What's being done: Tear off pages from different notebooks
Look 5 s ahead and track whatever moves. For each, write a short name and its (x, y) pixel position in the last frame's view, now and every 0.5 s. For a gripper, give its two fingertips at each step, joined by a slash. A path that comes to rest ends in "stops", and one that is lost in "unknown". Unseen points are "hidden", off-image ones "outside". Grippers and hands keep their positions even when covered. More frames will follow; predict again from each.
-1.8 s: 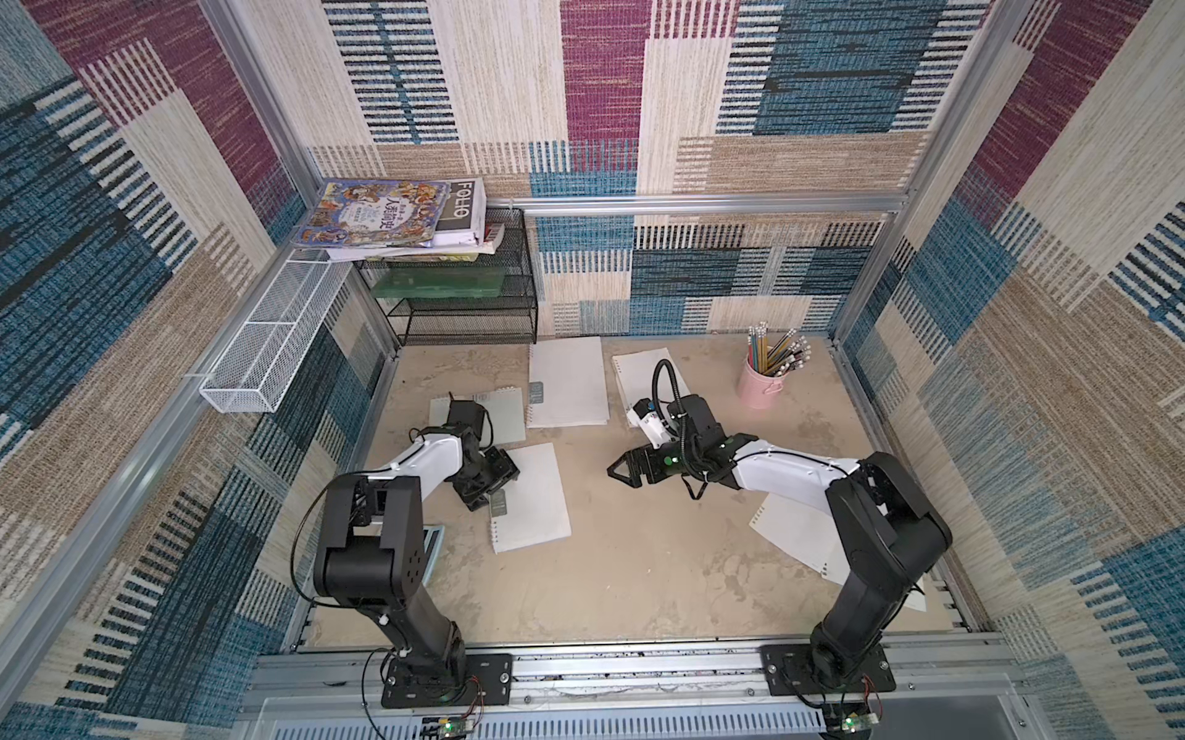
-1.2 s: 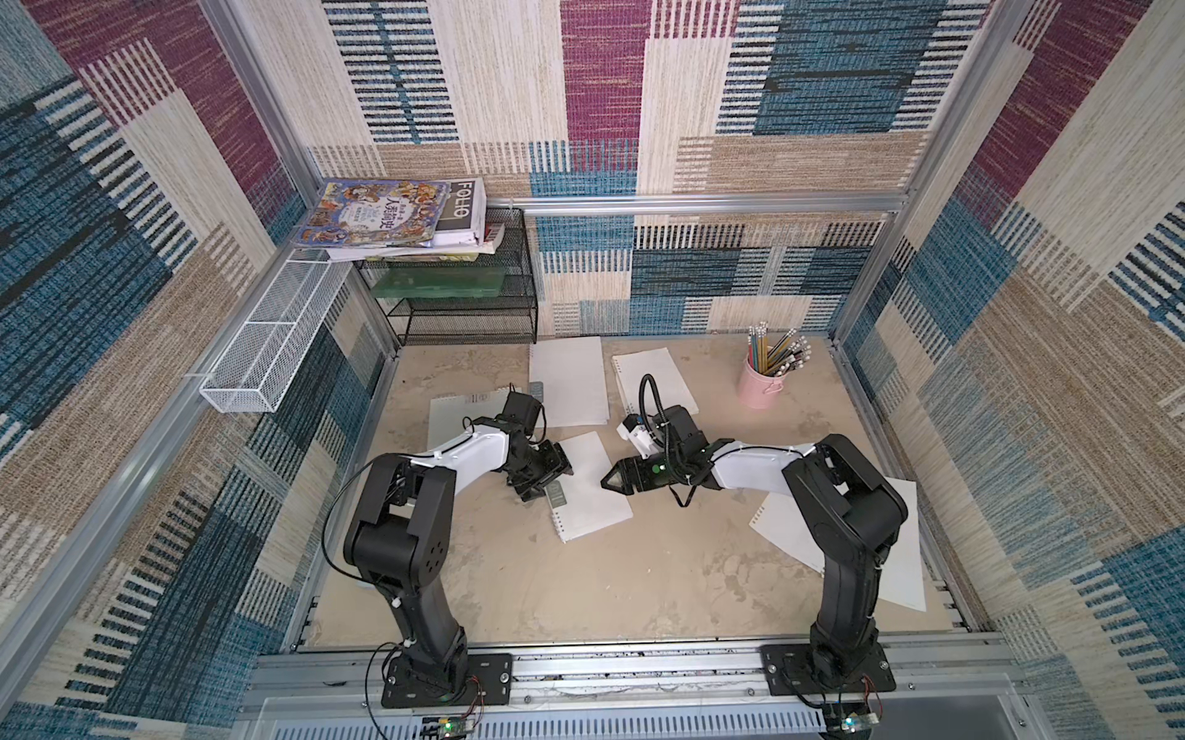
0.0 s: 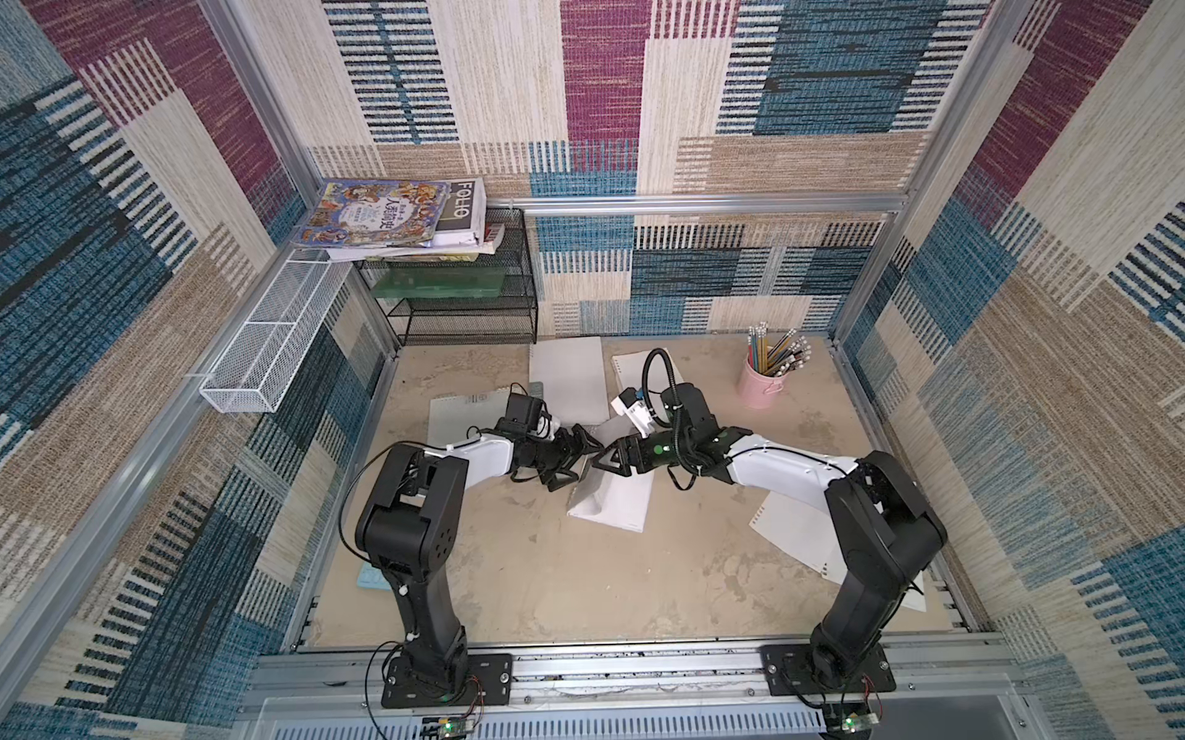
white spiral notebook: (615, 474) (609, 485) (610, 476) (619, 469) (612, 471) (602, 472) (587, 473) stops
robot's left gripper: (579, 478)/(603, 450) (571, 475)/(587, 442) (571, 455)/(586, 422) (560, 450)/(582, 418) (563, 459)/(584, 424) (541, 460)/(556, 425) (543, 463)/(553, 438) (547, 456)/(548, 452) stops
robot's right gripper: (592, 461)/(608, 456) (577, 466)/(592, 458) (577, 447)/(578, 446) (620, 466)/(621, 466) (584, 470)/(589, 465) (547, 496)/(557, 480) (549, 496)/(555, 483) (625, 464)/(644, 463) (636, 468)/(657, 468) (627, 467)/(645, 466) (622, 462)/(638, 459)

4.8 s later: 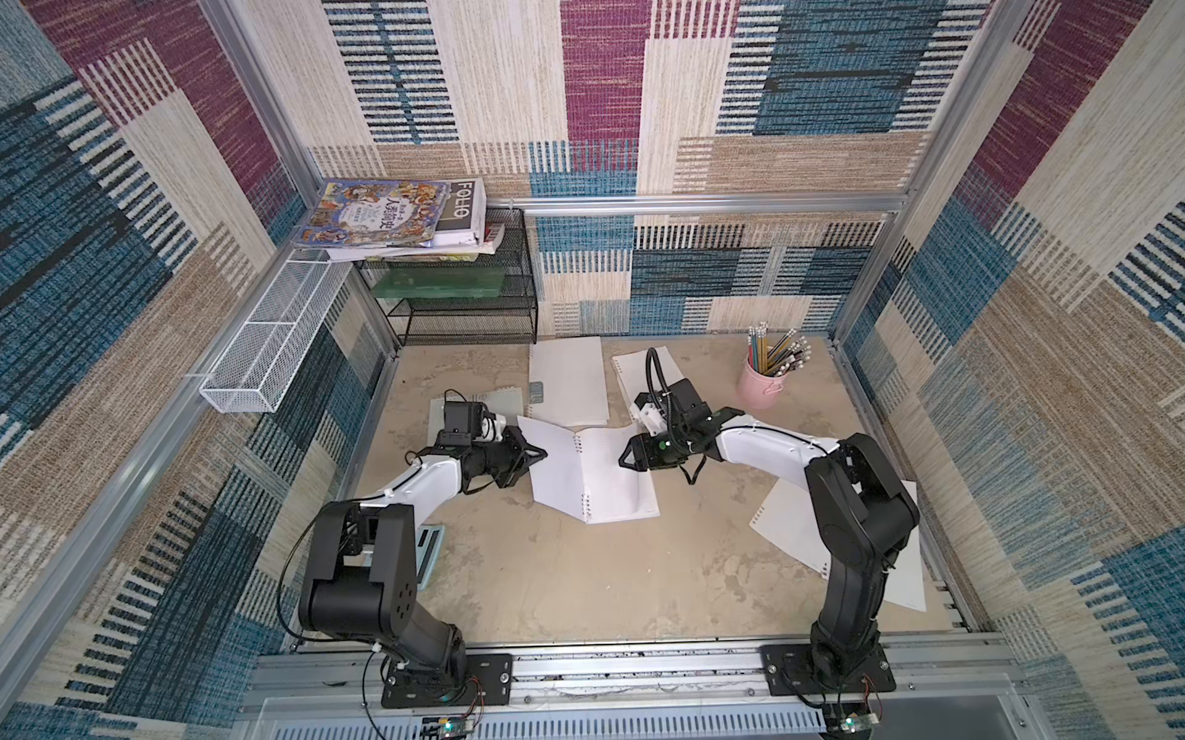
robot's right gripper: (620, 462)/(637, 460) (635, 466)/(651, 463) (634, 460)/(648, 457) (620, 491)/(645, 464) (637, 520)/(636, 477) (636, 522)/(630, 479) (637, 517)/(631, 482) (636, 506)/(633, 486) (618, 494)/(624, 451) (616, 459)/(642, 431) (623, 458)/(652, 444)

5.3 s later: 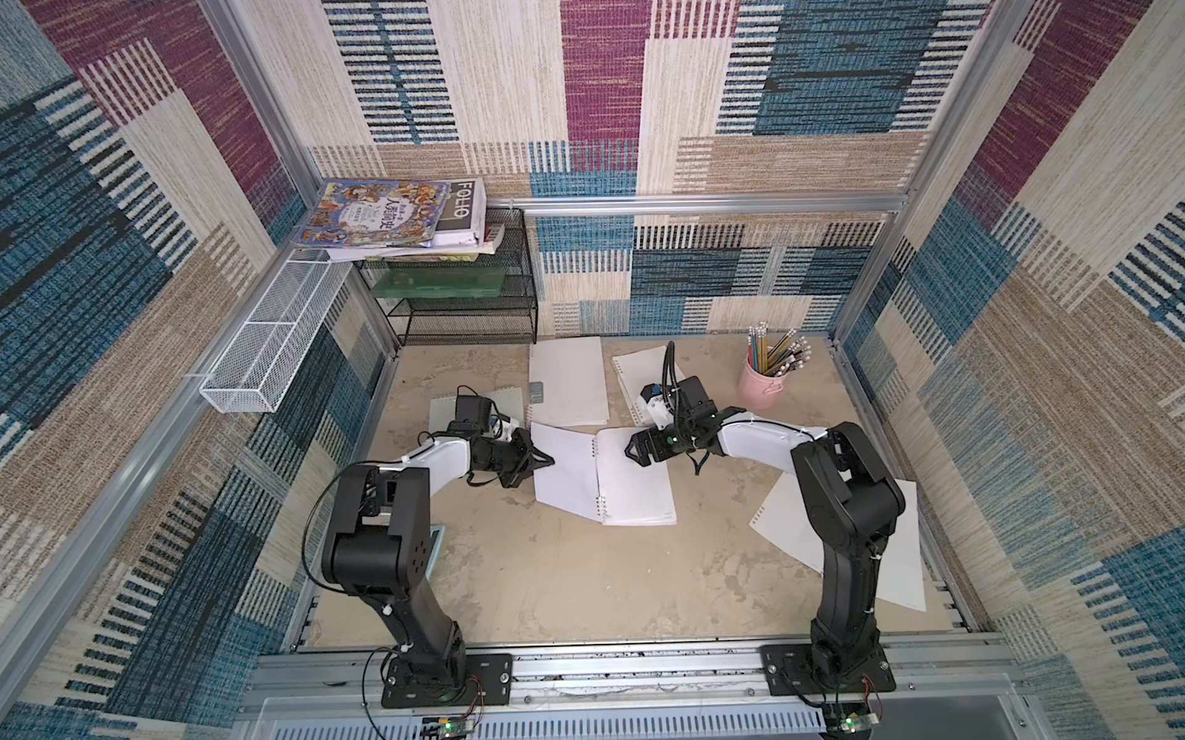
robot's right gripper: (627, 452)/(658, 440) (617, 447)/(647, 435) (629, 445)/(660, 437) (626, 440)/(658, 431) (602, 450)/(632, 439) (580, 475)/(602, 459) (625, 527)/(631, 483) (643, 522)/(645, 474) (645, 514)/(646, 477) (643, 506)/(644, 482) (642, 499)/(643, 470)

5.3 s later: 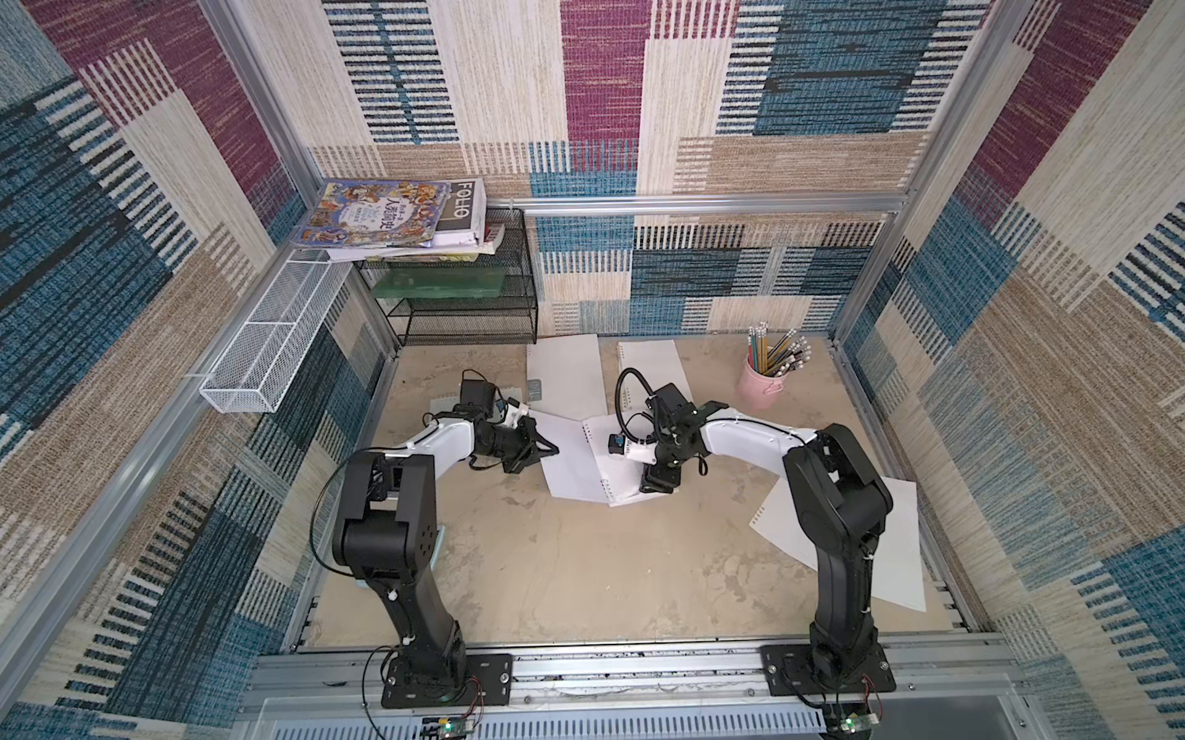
white notebook page: (628, 457) (630, 457) (632, 457) (635, 458) (632, 456) (633, 448) (629, 438) (623, 403) (641, 378) (731, 379) (764, 417)
robot's left gripper: (558, 452)/(559, 451) (558, 451)/(559, 450) (559, 454)/(560, 453) (559, 455)/(560, 454) (559, 455)/(560, 454) (564, 451)/(564, 451) (569, 453)/(569, 452) (569, 455)/(570, 454) (568, 456)/(569, 456) (559, 442)/(559, 441) (543, 431)/(544, 431)
robot's right gripper: (642, 489)/(645, 463) (635, 478)/(640, 455) (639, 484)/(644, 453) (642, 483)/(649, 452) (636, 475)/(638, 465) (610, 452)/(610, 451) (598, 438)/(598, 437) (605, 372)/(605, 371) (630, 329)/(631, 329) (713, 354)/(714, 353) (805, 480)/(811, 482)

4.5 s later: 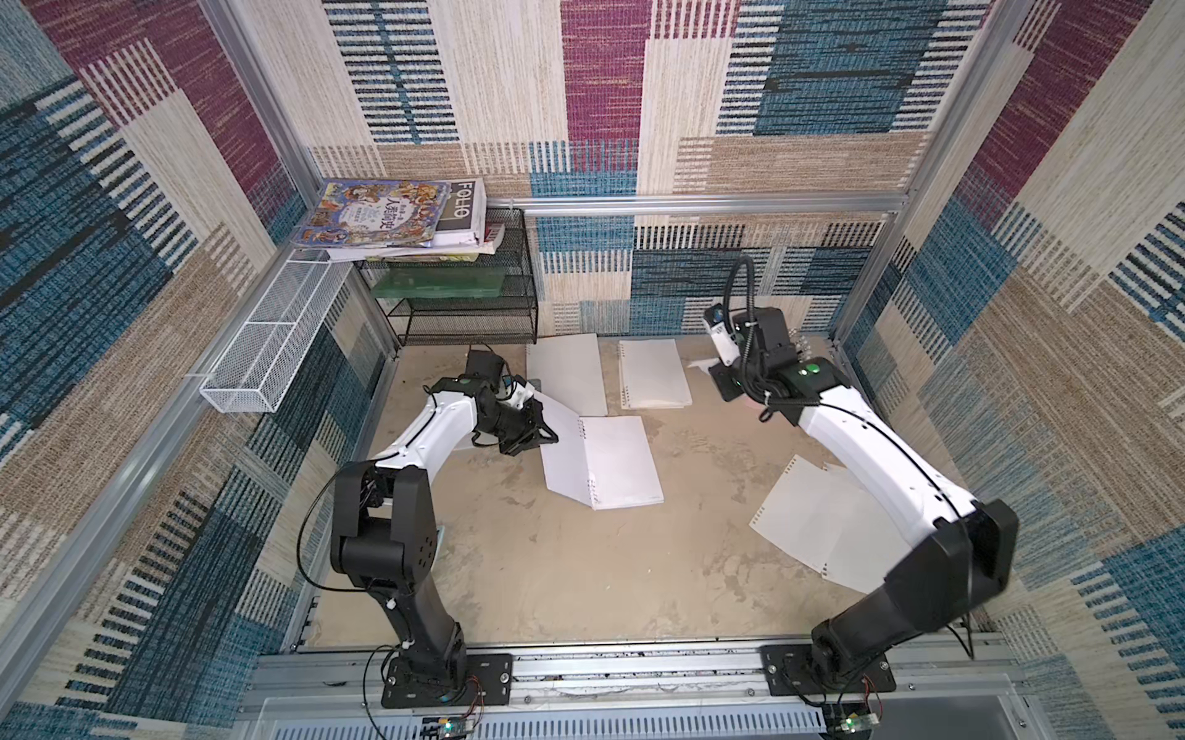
white spiral notebook: (598, 457) (599, 457) (599, 457) (600, 457) (600, 457) (600, 457) (614, 455) (637, 451) (647, 450) stops
white notebook page: (737, 379) (766, 420) (795, 461) (824, 501) (824, 513) stops
robot's left gripper: (557, 440)/(558, 439) (542, 431)/(543, 430) (562, 419)/(568, 417) (613, 427)/(622, 424) (506, 420)/(539, 397) (438, 406)/(474, 378) (445, 401)/(481, 380) (447, 423)/(484, 403) (456, 455)/(496, 436) (440, 406)/(477, 386) (436, 383)/(473, 370)
robot's right gripper: (726, 364)/(727, 363) (802, 486)/(811, 487) (770, 457)/(819, 470) (725, 434)/(763, 444) (773, 484)/(800, 499) (744, 437)/(780, 446) (546, 454)/(574, 434) (614, 478)/(643, 460) (635, 456)/(666, 443) (623, 467)/(651, 453) (610, 469)/(636, 454)

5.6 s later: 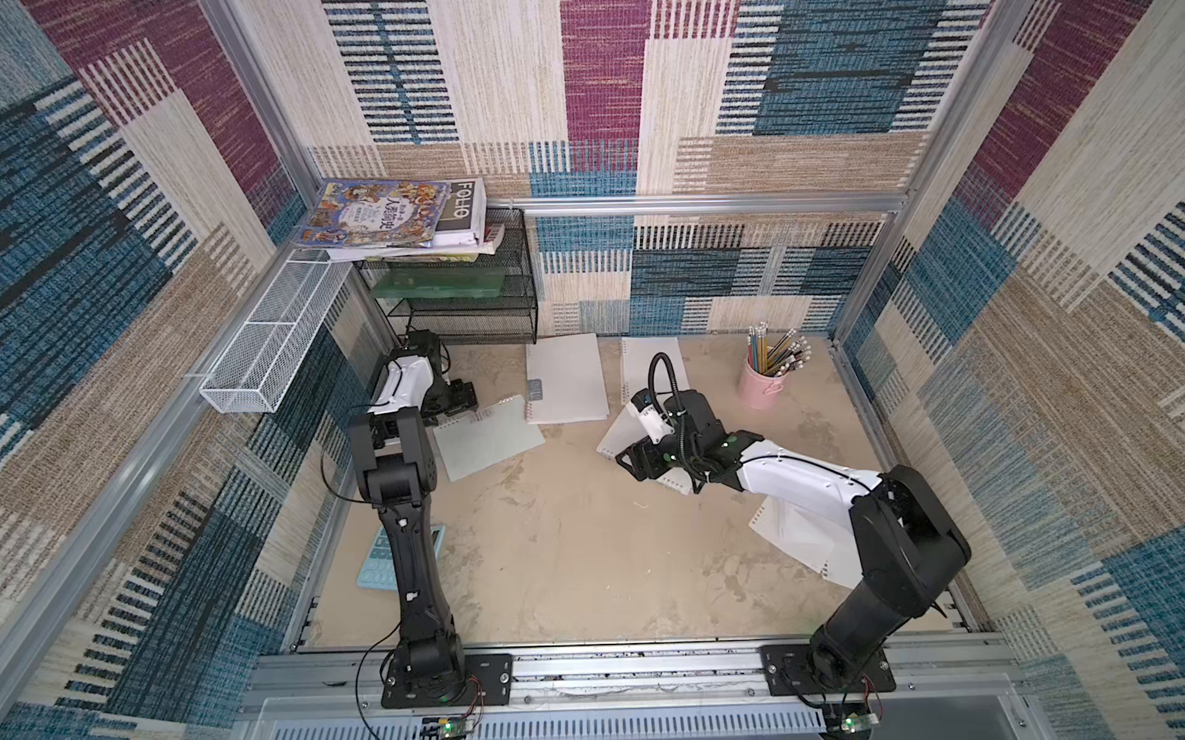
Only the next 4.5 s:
pale green spiral notebook: (487, 437) (506, 451) (525, 466) (541, 476) (544, 472) (580, 481) stops
robot's left gripper: (443, 428)/(478, 414) (452, 473)/(493, 450) (488, 471)/(519, 454) (508, 535)/(534, 520) (512, 489)/(534, 473) (545, 512)/(566, 498) (533, 506)/(561, 487) (529, 484)/(554, 466) stops
robot's right gripper: (617, 459)/(642, 443) (612, 460)/(637, 448) (583, 469)/(608, 461) (571, 478)/(595, 470) (560, 482)/(580, 474) (579, 502)/(597, 492) (609, 476)/(629, 470) (593, 479)/(615, 471) (585, 491)/(606, 485) (577, 476)/(593, 473)

